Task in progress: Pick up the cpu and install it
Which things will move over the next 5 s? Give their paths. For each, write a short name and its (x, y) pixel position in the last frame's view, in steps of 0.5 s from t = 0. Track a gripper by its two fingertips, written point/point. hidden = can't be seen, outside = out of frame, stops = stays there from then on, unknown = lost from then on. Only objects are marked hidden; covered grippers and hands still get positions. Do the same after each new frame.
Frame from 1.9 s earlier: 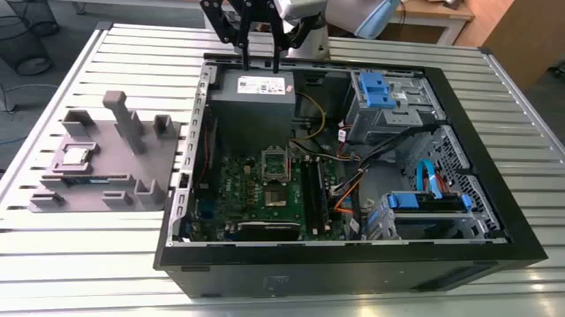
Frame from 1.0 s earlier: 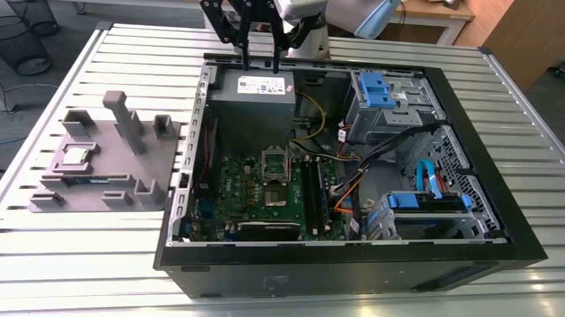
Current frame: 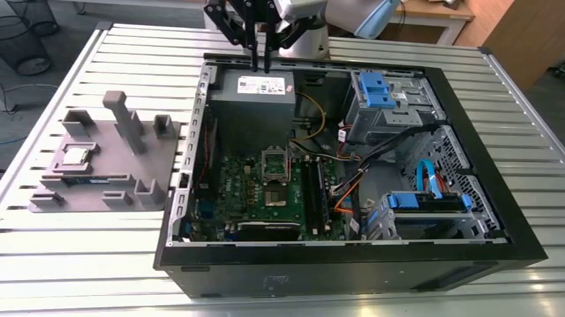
gripper: (269, 73)/(256, 73) (263, 73)/(262, 73) (263, 73)/(262, 73) (262, 73)/(262, 73) (257, 73)/(257, 73) (251, 74)/(250, 74) (244, 74)/(244, 74) (242, 74)/(241, 74) (241, 74)/(241, 74) stops

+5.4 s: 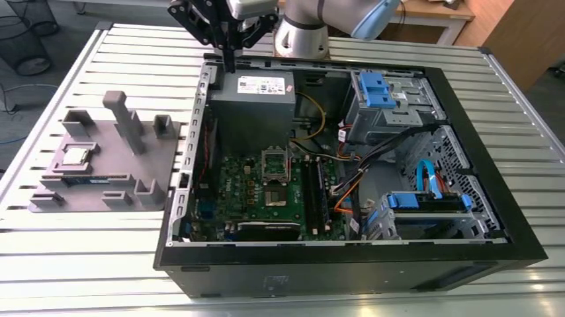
gripper: (232, 74)/(231, 74) (225, 74)/(224, 74) (218, 74)/(218, 74) (214, 74)/(213, 74) (211, 74)/(210, 74) (209, 74)/(209, 73) (209, 74)/(209, 74) (208, 74)/(208, 74) (204, 74)/(204, 74) (197, 74)/(197, 74) (191, 74)/(190, 74)

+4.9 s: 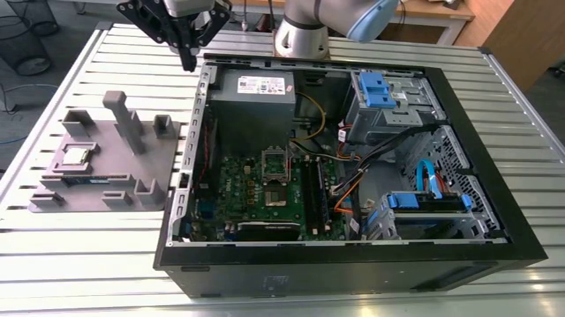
gripper: (192, 74)/(192, 74) (186, 74)/(185, 74) (180, 74)/(179, 74) (175, 74)/(175, 74) (172, 74)/(172, 74) (171, 74)/(170, 74) (171, 74)/(170, 74) (170, 74)/(169, 74) (167, 74)/(166, 74) (165, 74)/(164, 74) (162, 74)/(162, 74)

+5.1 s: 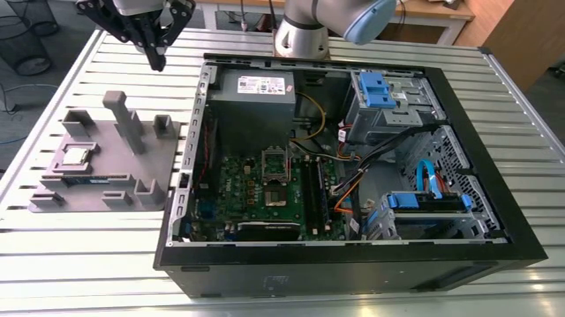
gripper: (162, 74)/(161, 74) (159, 74)/(158, 74) (156, 74)/(155, 74) (152, 74)/(152, 74) (148, 74)/(147, 74) (141, 75)/(141, 75) (135, 75)/(135, 75) (131, 75)/(130, 75) (127, 76)/(127, 75) stops

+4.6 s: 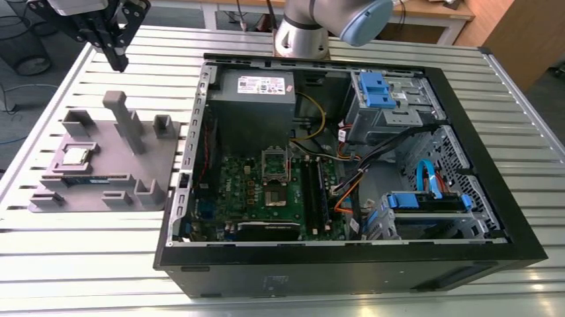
gripper: (124, 76)/(124, 76) (124, 76)/(124, 76) (122, 76)/(122, 76) (118, 76)/(118, 76) (115, 76)/(115, 76) (112, 76)/(111, 76) (109, 76)/(109, 76) (108, 76)/(108, 76) (107, 76)/(107, 76) (106, 76)/(105, 76) (102, 76)/(101, 76)

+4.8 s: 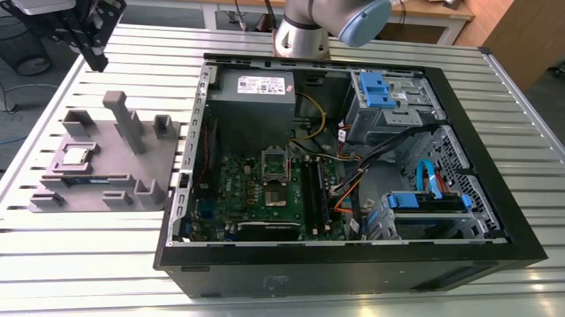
gripper: (104, 76)/(103, 76) (100, 77)/(99, 77) (97, 78)/(96, 78) (92, 80)/(92, 80) (87, 82)/(87, 82) (83, 85)/(83, 85) (81, 87)/(80, 87) (79, 90)/(79, 90) (79, 93)/(78, 93) (79, 96)/(78, 96) (79, 98)/(78, 98)

